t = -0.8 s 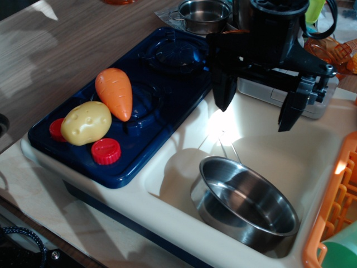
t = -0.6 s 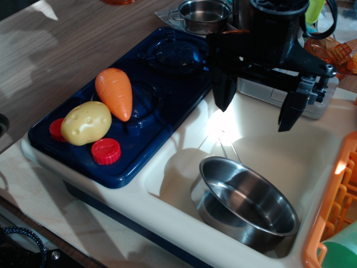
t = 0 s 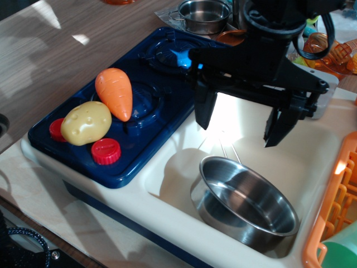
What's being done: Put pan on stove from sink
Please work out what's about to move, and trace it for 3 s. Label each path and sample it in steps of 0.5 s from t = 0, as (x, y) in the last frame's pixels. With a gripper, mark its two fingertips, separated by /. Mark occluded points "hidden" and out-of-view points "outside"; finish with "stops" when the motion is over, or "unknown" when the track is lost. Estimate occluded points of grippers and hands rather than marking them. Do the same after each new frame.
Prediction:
silver metal pan: (244, 201) (244, 201) (244, 201) (246, 200) (261, 188) (249, 162) (208, 116)
black robot gripper: (205, 130)/(268, 147) (178, 163)/(244, 178) (171, 192)/(232, 202) (183, 204)/(213, 205) (196, 188)/(214, 185) (180, 158)/(196, 155) (144, 109)/(159, 109)

